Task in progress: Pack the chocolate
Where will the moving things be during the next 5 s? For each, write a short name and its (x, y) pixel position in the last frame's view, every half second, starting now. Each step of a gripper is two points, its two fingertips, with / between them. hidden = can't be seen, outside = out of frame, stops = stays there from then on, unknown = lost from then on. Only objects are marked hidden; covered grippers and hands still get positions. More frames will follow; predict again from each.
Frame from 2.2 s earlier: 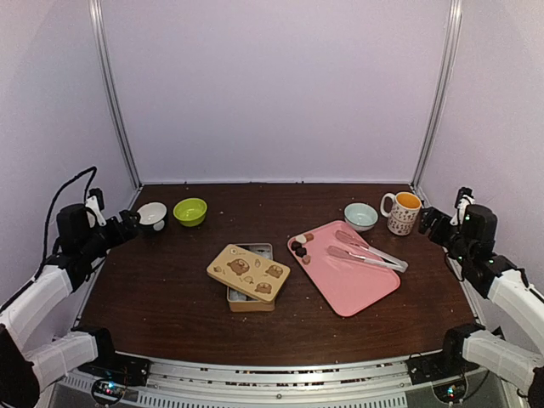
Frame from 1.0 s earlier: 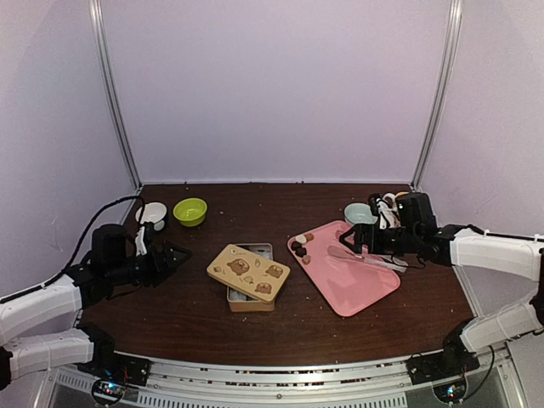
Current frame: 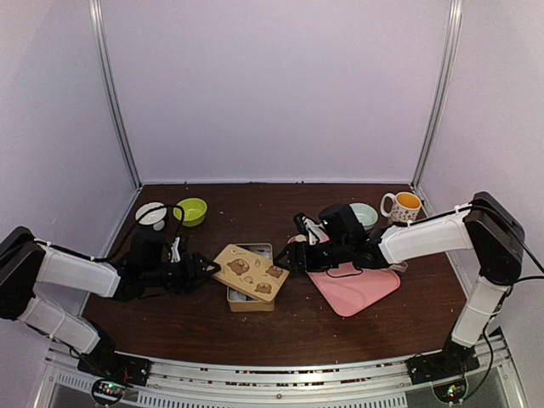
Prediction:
tan tin lid with bear pictures: (248, 273) (248, 272) (249, 269) (232, 263) (236, 268) (235, 269) (236, 267) (237, 264) (207, 231) (167, 256) (169, 272)
left gripper: (220, 266)/(214, 273) (221, 263)/(217, 268) (220, 254)/(216, 260) (202, 233)/(197, 239) (185, 229)/(178, 240) (202, 255)/(192, 267) (210, 253)/(205, 260) (213, 240)/(209, 247) (181, 205)/(176, 212) (158, 224)/(154, 231) (164, 236)/(159, 242)
right gripper: (280, 268)/(273, 261) (274, 275)/(267, 269) (273, 279)/(266, 271) (289, 261)/(278, 251) (298, 263)/(289, 251) (301, 266)/(291, 255) (303, 269)/(293, 258) (307, 266)/(298, 256) (309, 263)/(300, 253) (338, 266)/(329, 252) (358, 261)/(349, 243)

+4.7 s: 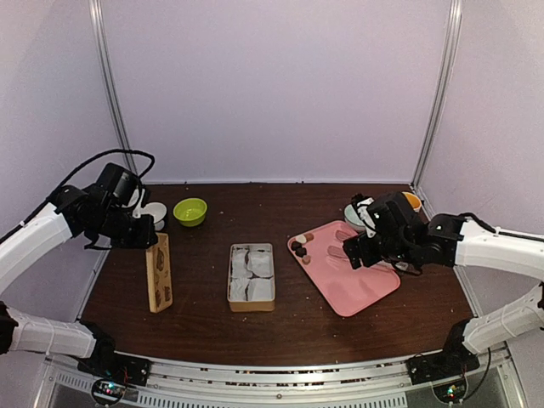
tan tin lid with bear pictures: (159, 272) (174, 272) (189, 289) (195, 296) stops
metal tongs: (366, 253) (366, 253) (366, 253) (366, 253) (366, 253) (364, 256) (358, 264) (345, 268) stops
left gripper: (158, 237)/(154, 244) (167, 235)/(162, 241) (179, 249)/(173, 254) (176, 246)/(167, 252) (176, 242)/(166, 248) (177, 240)/(168, 246) (178, 240)/(168, 246) (179, 241)/(169, 247) (176, 234)/(168, 241) (175, 223)/(168, 233) (174, 221)/(167, 233)
right gripper: (353, 268)/(344, 250) (360, 258)/(351, 240) (355, 260)/(345, 244) (355, 260)/(346, 245) (353, 262)/(349, 246) (351, 265)/(348, 250) (344, 268)/(345, 255) (333, 270)/(345, 261) (339, 271)/(351, 265) (341, 286)/(355, 277) (342, 287)/(355, 279)

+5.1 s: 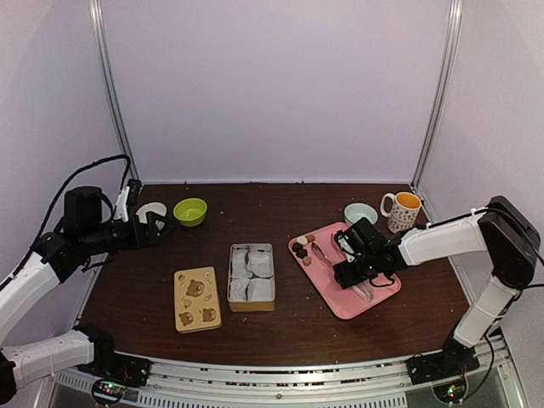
metal tongs: (343, 269) (350, 258) (347, 243) (346, 247) (344, 268) (337, 276) (334, 274) (331, 272) (329, 264) (293, 269) (270, 274)
light caramel chocolate: (307, 260) (307, 260) (307, 260) (307, 260) (307, 260) (307, 260) (307, 259) (306, 255) (305, 243) (263, 249) (241, 255)
left gripper: (173, 221)/(167, 233) (174, 220)/(167, 232) (189, 219)/(180, 229) (204, 220)/(195, 229) (215, 215)/(206, 226) (219, 216)/(209, 229) (221, 218)/(210, 232) stops
right gripper: (342, 287)/(355, 279) (352, 274)/(361, 267) (346, 256)/(354, 248) (344, 258)/(353, 250) (342, 278)/(352, 271) (337, 289)/(347, 281) (334, 289)/(344, 281) (331, 288)/(341, 280) (331, 280)/(340, 272) (296, 282)/(304, 274) (271, 287)/(281, 278)

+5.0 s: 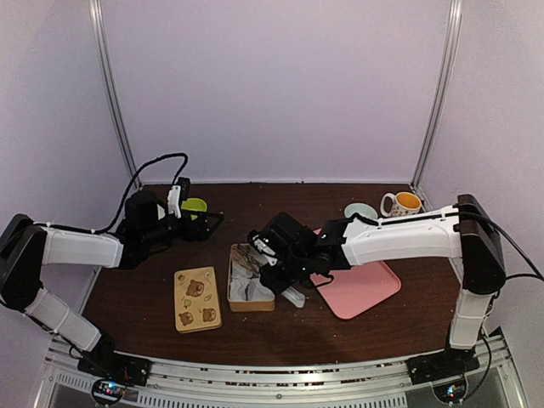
metal tongs: (268, 275) (266, 269) (281, 255) (311, 248) (320, 259) (324, 267) (324, 271) (325, 267) (321, 255) (301, 268) (294, 268)
dark chocolate: hidden hidden hidden (302, 253) (302, 253) (302, 253) (302, 253) (303, 246) (296, 232) (270, 248) (264, 253)
right gripper: (269, 287)/(279, 279) (268, 285)/(278, 276) (282, 274)/(293, 265) (310, 267)/(321, 258) (321, 275)/(332, 267) (324, 282)/(335, 274) (323, 286)/(333, 278) (325, 280)/(335, 273) (324, 269)/(333, 262) (304, 280)/(313, 272) (297, 282)/(306, 273)

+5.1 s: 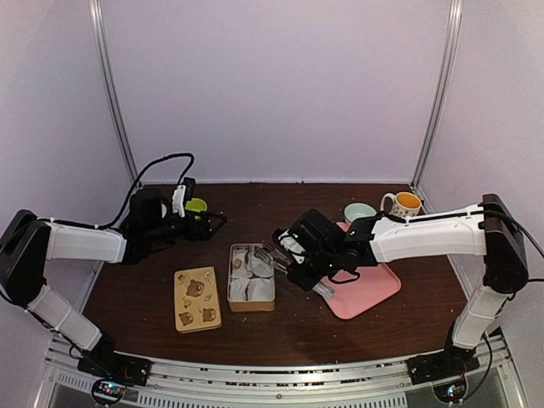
metal tongs: (293, 269) (304, 260) (326, 249) (334, 255) (334, 259) (331, 260) (331, 257) (336, 248) (326, 254) (298, 277) (284, 295)
dark chocolate: (264, 254) (263, 269) stops
brown milk chocolate: hidden hidden (310, 238) (310, 238) (310, 238) (310, 238) (312, 237) (318, 229) (300, 233) (260, 261) (243, 284)
right gripper: (296, 282)/(305, 274) (305, 276)/(315, 267) (327, 268)/(338, 260) (333, 270)/(345, 264) (332, 272)/(344, 265) (329, 271)/(340, 265) (327, 268)/(338, 262) (334, 261)/(344, 256) (329, 268)/(338, 262) (300, 288)/(307, 280) (284, 304)/(291, 294)

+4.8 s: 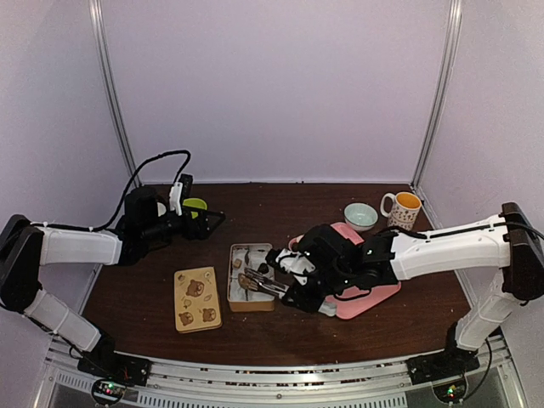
metal tongs: (286, 293) (280, 300) (278, 296) (305, 259) (319, 257) (322, 251) (320, 256) (320, 258) stops
brown milk chocolate: (246, 280) (238, 291) (234, 296) stops
right gripper: (286, 302)/(293, 292) (279, 308)/(285, 298) (279, 307)/(286, 295) (308, 280)/(319, 271) (321, 278)/(332, 269) (320, 270)/(333, 263) stops

